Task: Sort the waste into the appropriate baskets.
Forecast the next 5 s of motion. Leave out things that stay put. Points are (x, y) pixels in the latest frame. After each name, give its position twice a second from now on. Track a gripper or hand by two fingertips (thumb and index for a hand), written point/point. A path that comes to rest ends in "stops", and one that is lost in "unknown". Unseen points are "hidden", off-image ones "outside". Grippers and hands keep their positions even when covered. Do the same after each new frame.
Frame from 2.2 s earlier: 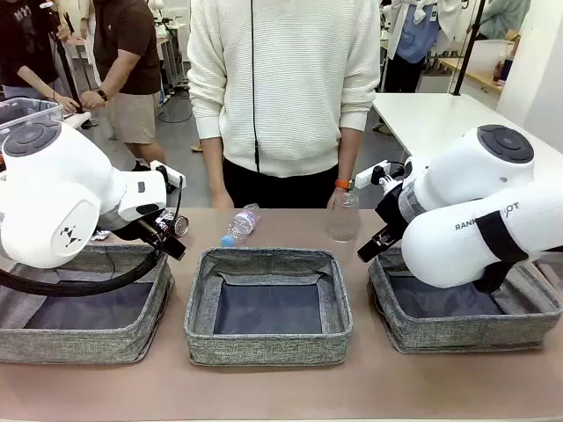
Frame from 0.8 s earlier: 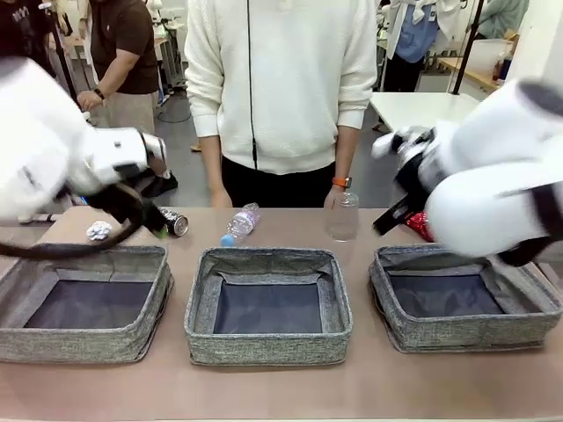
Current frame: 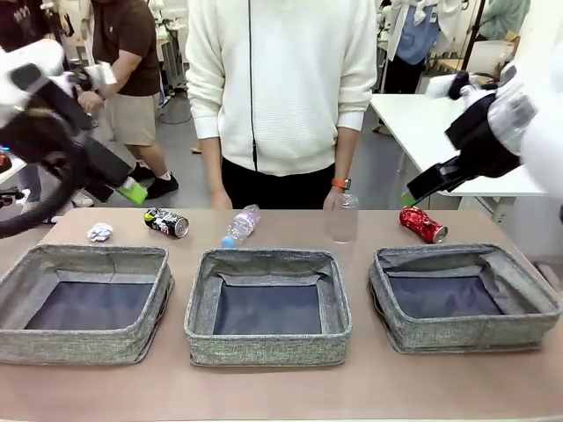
hand on the left: (230, 214)/(222, 226) (227, 208)/(214, 221) (224, 203)/(207, 215) (221, 198)/(199, 210) (218, 193)/(192, 204) (215, 187)/(184, 199) stops
robot's left gripper: (137, 196)/(108, 194) outside outside outside outside outside outside (128, 201)/(123, 203) (147, 232)/(143, 215) (145, 227)/(147, 210) (148, 218)/(159, 198)
robot's right gripper: (446, 186)/(408, 198) (549, 144)/(537, 109) (549, 144)/(537, 109) (549, 144)/(537, 109) (549, 144)/(537, 109) outside (546, 151)/(533, 116) (550, 148)/(536, 112) stops

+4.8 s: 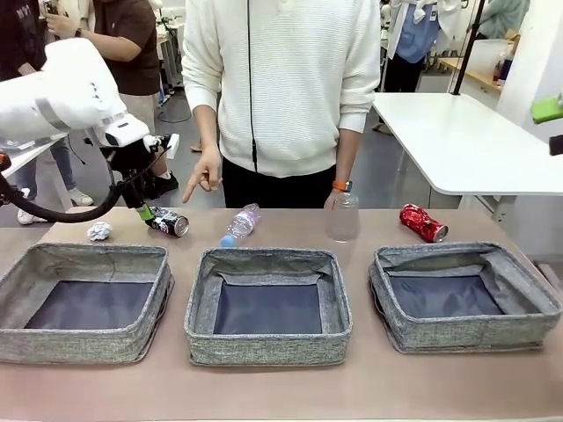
black patterned drink can: (166, 222) (167, 223) (167, 225) (168, 223) (168, 221) (168, 221) (134, 184) (172, 159) (177, 125) (182, 91) (187, 56)
hand on the left: (215, 188)/(184, 202) (215, 189)/(185, 202) (216, 189)/(186, 202) (217, 188)/(188, 202) (218, 187)/(190, 201) (220, 186)/(193, 200) (223, 188)/(229, 193) (237, 209)/(229, 222) (229, 210)/(221, 222) (221, 211)/(213, 223) (213, 212)/(206, 224)
hand on the right: (325, 213)/(333, 226) (325, 213)/(333, 226) (326, 214)/(333, 227) (326, 213)/(334, 226) (326, 213)/(334, 226) (326, 213)/(334, 226) (328, 213)/(336, 226) (334, 214)/(341, 226) (326, 213)/(333, 225) (317, 212)/(324, 224) (308, 211)/(315, 223)
robot's left gripper: (148, 221)/(157, 203) (153, 226)/(164, 207) (162, 240)/(174, 221) (166, 240)/(173, 229) (167, 235)/(171, 228) (166, 236)/(171, 227) (141, 201)/(142, 197) (181, 167)/(181, 171) (161, 157)/(160, 159) (151, 117)/(142, 118) (206, 76)/(185, 79)

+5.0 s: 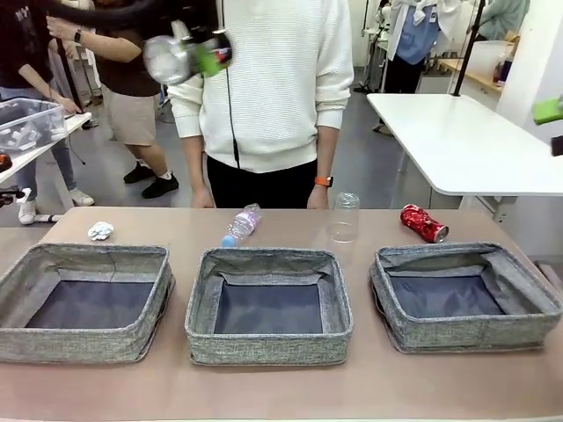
black patterned drink can: (187, 56) (260, 37) (288, 31) (287, 35) (287, 35) (287, 35) (289, 39) (300, 59) (311, 80) (353, 144) (413, 223)
hand on the left: (213, 212)/(206, 224) (215, 213)/(208, 225) (222, 212)/(215, 225) (233, 212)/(225, 224) stops
hand on the right: (308, 211)/(315, 223) (312, 211)/(319, 223) (319, 211)/(326, 224) (330, 212)/(337, 224) (342, 201)/(345, 213) (354, 189)/(353, 201) (366, 181)/(365, 193) (378, 183)/(389, 199) (389, 185)/(414, 205) (394, 187)/(424, 208) (394, 187)/(424, 208)
robot's left gripper: (206, 76)/(185, 79) (310, 53)/(282, 64) (311, 49)/(284, 60) (314, 49)/(286, 60) (314, 48)/(286, 60) (314, 48)/(286, 60) (314, 48)/(286, 60) (314, 48)/(286, 60) (319, 58)/(291, 69) (374, 168)/(345, 176) (438, 222)/(414, 226)
robot's right gripper: (552, 147)/(538, 111) (552, 147)/(538, 111) (552, 147)/(538, 111) (552, 147)/(538, 111) (552, 147)/(538, 111) (552, 147)/(538, 111) (552, 147)/(538, 111) (552, 147)/(538, 111) (561, 156)/(547, 121) outside outside

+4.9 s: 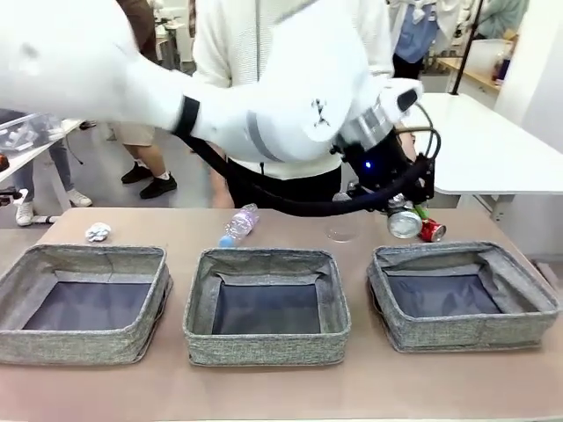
black patterned drink can: (404, 219) (449, 239) (449, 234) (451, 279) (452, 297) stops
hand on the left: (233, 212)/(225, 224) (234, 212)/(226, 224) (232, 212)/(224, 224) (231, 212)/(223, 224) (225, 212)/(217, 224) (217, 212)/(210, 225) (213, 212)/(206, 224) (218, 211)/(211, 223) (228, 210)/(221, 223) (242, 211)/(233, 222) (240, 210)/(232, 222)
hand on the right: (394, 187)/(424, 208) (394, 188)/(424, 208) (392, 188)/(422, 208) (390, 186)/(416, 206) (353, 197)/(366, 212) (320, 209)/(326, 221) (315, 210)/(322, 222) (320, 210)/(327, 223) (326, 212)/(334, 224) (333, 209)/(340, 221) (328, 183)/(332, 200)
robot's left gripper: (431, 217)/(406, 221) (471, 237)/(446, 241) (476, 232)/(447, 237) (485, 227)/(434, 236) (455, 203)/(403, 210) (275, 108)/(240, 144) (99, 124)/(98, 180) outside/(13, 203) (19, 145)/(31, 208) stops
robot's right gripper: outside outside outside outside outside outside (549, 163)/outside outside stops

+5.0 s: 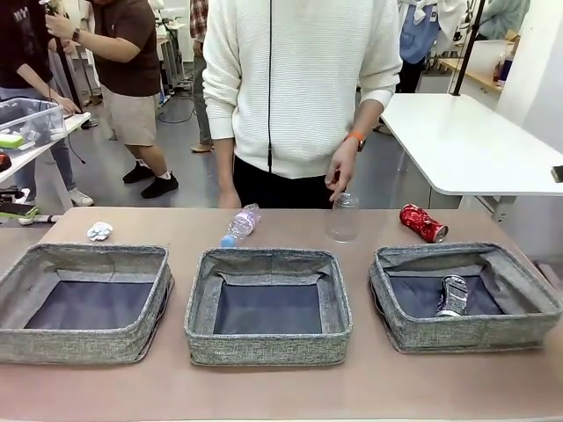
hand on the left: (240, 210)/(232, 222) (241, 207)/(234, 218) (231, 208)/(223, 219) (228, 208)/(220, 220) (229, 208)/(220, 221) (227, 208)/(219, 221) stops
hand on the right: (328, 183)/(332, 200) (318, 168)/(339, 192) (312, 165)/(333, 188) (309, 163)/(331, 185) stops
robot's right gripper: (559, 173)/outside (559, 173)/outside (554, 178)/outside (472, 204)/(476, 198) (423, 210)/(425, 224) (425, 216)/(427, 231) (405, 218)/(411, 241) (386, 203)/(387, 221) (363, 209)/(364, 225) (344, 211)/(345, 224) (336, 213)/(337, 226)

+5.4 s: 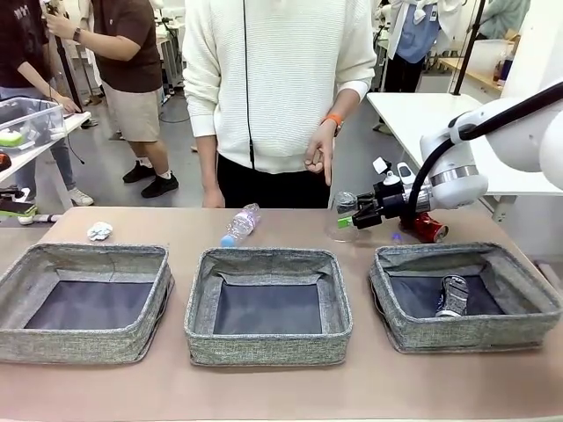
clear plastic cup: (344, 217) (341, 216) (341, 217) (345, 220) (355, 176) (368, 142) (373, 142) (324, 117) (305, 115) (297, 98) (291, 68)
hand on the left: (223, 209)/(216, 221) (223, 210)/(216, 222) (223, 211)/(216, 222) (222, 212)/(214, 223) (209, 212)/(202, 224) (201, 213)/(194, 225) (204, 213)/(197, 225) (224, 212)/(216, 224) stops
hand on the right: (307, 164)/(328, 186) (307, 164)/(328, 186) (307, 166)/(328, 188) (307, 170)/(325, 192) (306, 192)/(319, 207) (307, 210)/(314, 221) (310, 211)/(318, 223) (318, 212)/(325, 225) stops
robot's right gripper: (333, 213)/(334, 224) (330, 217)/(330, 221) (331, 217)/(331, 220) (336, 221)/(336, 221) (363, 160)/(363, 160) (360, 148)/(360, 148) (364, 149)/(364, 149) (314, 118)/(314, 118) (290, 128)/(289, 128) (282, 114)/(281, 114) (282, 51)/(281, 51)

